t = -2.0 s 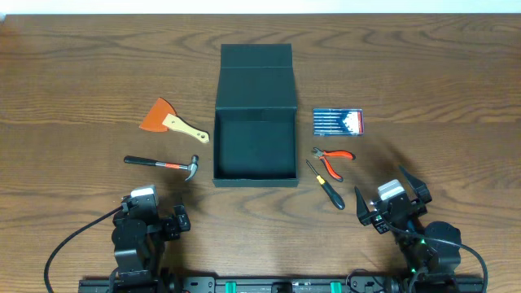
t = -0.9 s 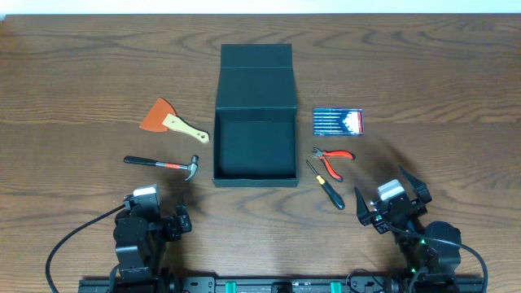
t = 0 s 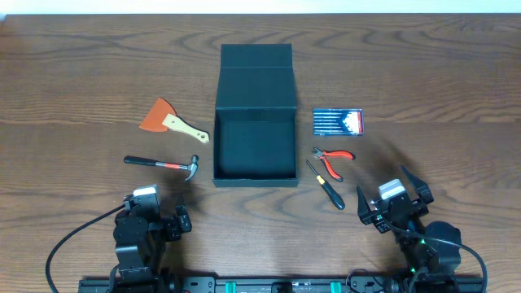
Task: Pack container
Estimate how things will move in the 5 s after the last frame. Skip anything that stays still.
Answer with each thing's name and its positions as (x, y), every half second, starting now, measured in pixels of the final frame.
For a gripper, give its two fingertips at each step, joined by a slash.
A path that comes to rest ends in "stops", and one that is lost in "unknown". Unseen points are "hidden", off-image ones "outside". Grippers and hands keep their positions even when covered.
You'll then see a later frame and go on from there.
black and yellow screwdriver: (327, 186) (327, 186) (327, 186) (327, 186) (327, 186) (327, 186) hidden hidden hidden (322, 180) (306, 156)
robot's right gripper: (359, 187)/(400, 168) (362, 183)/(404, 163) (374, 156)/(420, 141) (354, 143)/(393, 137) (319, 164)/(354, 151) (319, 194)/(348, 174) (315, 221)/(343, 201) (314, 213)/(342, 198) (324, 203)/(331, 200) (328, 200)/(333, 198) (305, 154)/(310, 151)

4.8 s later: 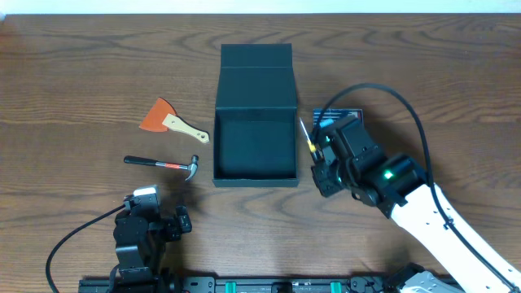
black and yellow screwdriver: (315, 155) (291, 157) (267, 159) (253, 160) stops
robot's right gripper: (317, 172)/(322, 170) (278, 134)/(283, 131) (258, 170)/(261, 166) (256, 173)/(266, 158) (279, 150)/(297, 129) (327, 176)/(361, 159) (324, 174)/(355, 163) (320, 178)/(345, 168) (330, 177)/(337, 174) (333, 176)/(335, 175) (312, 136)/(314, 135)

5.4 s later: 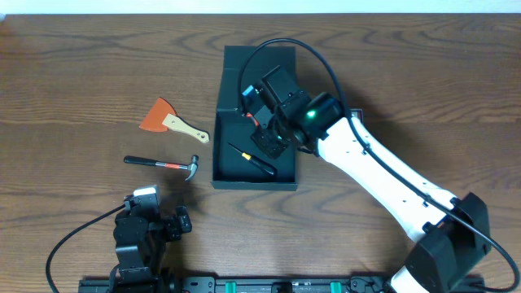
red-handled pliers: (260, 124) (254, 139) (248, 156) stops
blue precision screwdriver case: (338, 122) (338, 122) (338, 122) (338, 122) (338, 122) (338, 122) (339, 125) (341, 129) (339, 140) (337, 142) (335, 144)
robot's right gripper: (262, 137)/(263, 135) (255, 155)/(257, 153) (250, 170)/(258, 161) (238, 145)/(255, 124) (307, 99)/(337, 63) (323, 110)/(346, 83) (320, 128)/(341, 104) (326, 136)/(349, 116) (322, 143)/(349, 129) (323, 148)/(350, 128) (326, 147)/(351, 125)

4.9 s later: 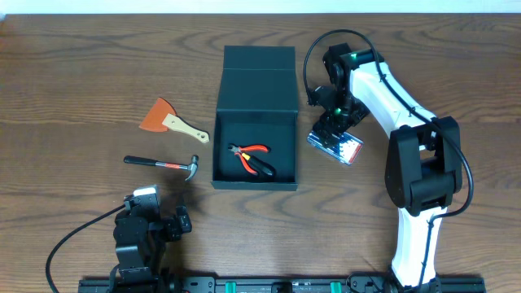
blue precision screwdriver case: (335, 144) (335, 144) (335, 144) (335, 144) (334, 141) (328, 120) (294, 125) (250, 139) (247, 147) (248, 151) (250, 139)
robot's right gripper: (325, 146)/(350, 124) (326, 149)/(350, 126) (325, 158)/(348, 134) (329, 155)/(348, 136) (328, 154)/(345, 137) (320, 130)/(337, 112) (289, 129)/(305, 105) (249, 148)/(260, 121) (248, 163)/(258, 139) (246, 164)/(258, 136) (244, 163)/(259, 130)

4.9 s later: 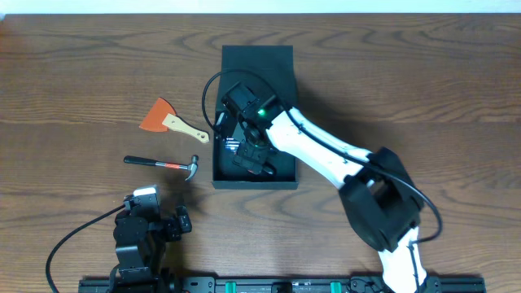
robot's left gripper: (141, 202)/(181, 199) (141, 202)/(181, 199) (141, 202)/(181, 199) (141, 202)/(181, 199) (141, 202)/(181, 199) (141, 204)/(181, 200) (134, 138)/(178, 136) (137, 150)/(159, 117) (163, 169)/(169, 132) (175, 180)/(180, 149) (177, 181)/(181, 155)
robot's right gripper: (245, 165)/(259, 133) (274, 138)/(303, 95) (328, 183)/(367, 152) (335, 198)/(376, 173) (337, 204)/(377, 180) (341, 215)/(380, 192) stops

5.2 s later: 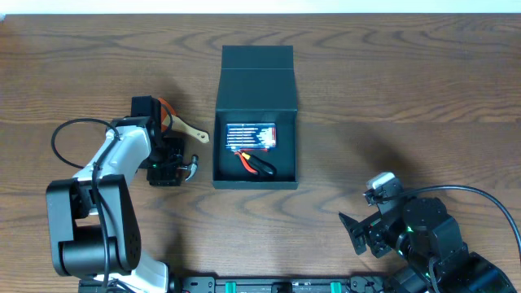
small claw hammer: (164, 165) (164, 165) (164, 169) (160, 164) (152, 145) (192, 139) (245, 138) (253, 149) (256, 154) (258, 157) (258, 160)
robot's left gripper: (178, 183)/(182, 158) (179, 184)/(183, 162) (181, 175)/(182, 170) (181, 166)/(181, 165) (169, 143)/(169, 142) (224, 126)/(224, 125) (260, 141)/(261, 140) (268, 156)/(268, 155) (275, 161)/(276, 160) (273, 167)/(277, 161) (269, 167)/(279, 153)

